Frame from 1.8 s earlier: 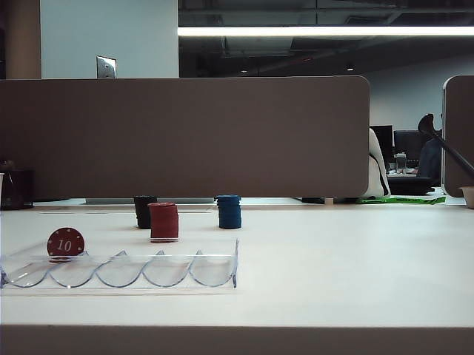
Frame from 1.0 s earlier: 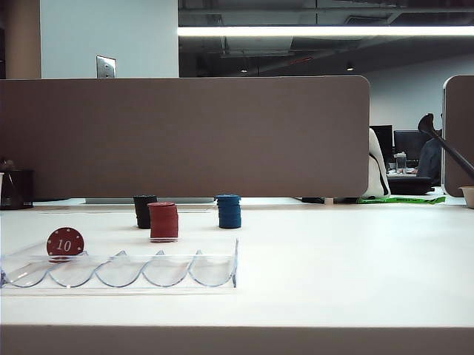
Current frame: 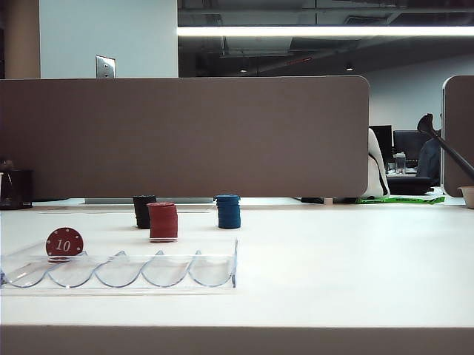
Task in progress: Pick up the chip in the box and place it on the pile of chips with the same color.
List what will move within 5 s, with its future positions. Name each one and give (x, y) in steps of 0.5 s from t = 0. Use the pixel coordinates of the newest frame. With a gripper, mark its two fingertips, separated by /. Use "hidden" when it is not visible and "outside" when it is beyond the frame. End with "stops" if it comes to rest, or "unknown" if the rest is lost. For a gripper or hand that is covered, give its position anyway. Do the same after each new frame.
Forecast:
robot's left gripper: outside outside outside (16, 84)/(18, 83) (9, 86)/(11, 85) outside outside (22, 140)/(24, 145) (34, 145)/(34, 151) (51, 168)/(47, 171) (55, 191)/(48, 194)
robot's right gripper: outside (369, 83)/(369, 83) (367, 54)/(367, 54) (364, 71)/(364, 71) (368, 80)/(368, 80) (368, 80)/(368, 80) (356, 90)/(356, 90) (351, 98)/(351, 98) (351, 98)/(351, 98) (344, 107)/(344, 107) (343, 112)/(343, 112)

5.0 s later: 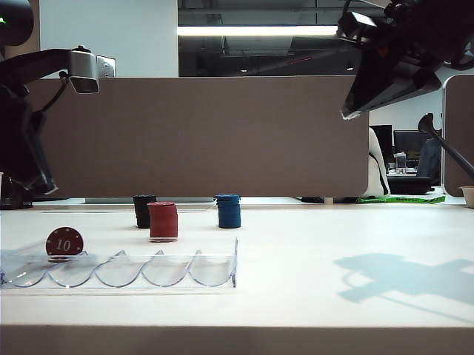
robot's left gripper: (55, 191)/(49, 195) (63, 200)/(57, 205) (64, 215)/(58, 220) (71, 216)/(66, 222) (75, 231)/(70, 238) (76, 230)/(73, 235) (74, 231)/(71, 236) (73, 232)/(70, 237) (70, 238)/(68, 241) stops
robot's right gripper: (343, 113)/(343, 113) (340, 122)/(340, 122) stops

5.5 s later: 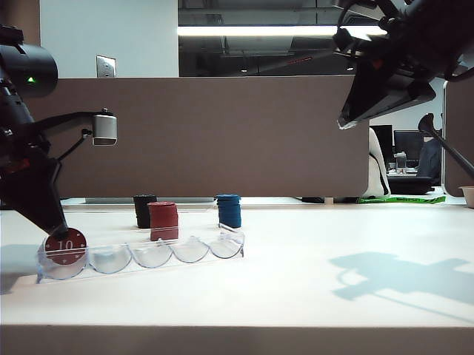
red poker chip marked 10: (66, 246) (86, 214) (111, 181) (140, 153) (148, 175) (154, 182) (156, 180) (156, 189) (157, 193) stops
robot's left gripper: (69, 238)/(68, 239) (77, 218)/(76, 219) (118, 169)/(119, 168) (133, 149)/(136, 147) (135, 165)/(138, 162) (148, 184)/(150, 181) (151, 178)/(153, 175) (150, 191)/(152, 188) stops
robot's right gripper: (339, 122)/(339, 122) (339, 122)/(339, 122) (339, 122)/(339, 122) (335, 133)/(335, 133) (331, 126)/(331, 126) (331, 132)/(331, 132) (328, 133)/(328, 133) stops

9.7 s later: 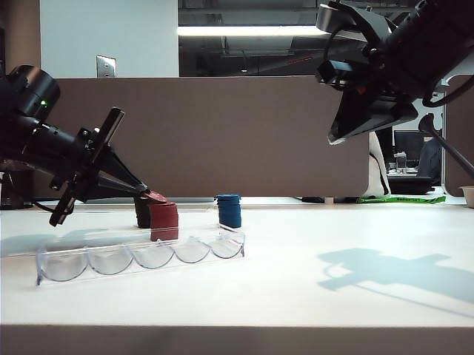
robot's left gripper: (148, 196)/(151, 191) (149, 195)/(152, 190) (149, 196)/(152, 190) (149, 196)/(152, 190) (147, 199)/(154, 187) (146, 202)/(156, 184) (144, 204)/(155, 185) (139, 210)/(153, 188) (119, 203)/(130, 184) (95, 168)/(96, 165) (50, 88)/(52, 87)
robot's right gripper: (328, 138)/(328, 138) (328, 138)/(328, 138) (328, 138)/(328, 138) (328, 138)/(328, 138) (328, 138)/(328, 138) (328, 138)/(328, 138) (328, 138)/(328, 138) (328, 138)/(328, 138) (338, 124)/(338, 124) (394, 45)/(394, 45) (472, 26)/(472, 26)

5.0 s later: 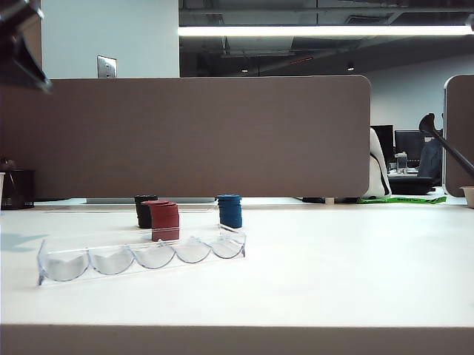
robot's left gripper: (50, 88)/(52, 87) (10, 35)/(13, 34) (7, 19)/(10, 18) outside outside outside outside outside outside outside outside
robot's right gripper: (472, 26)/(472, 26) outside outside outside outside outside outside outside outside outside outside

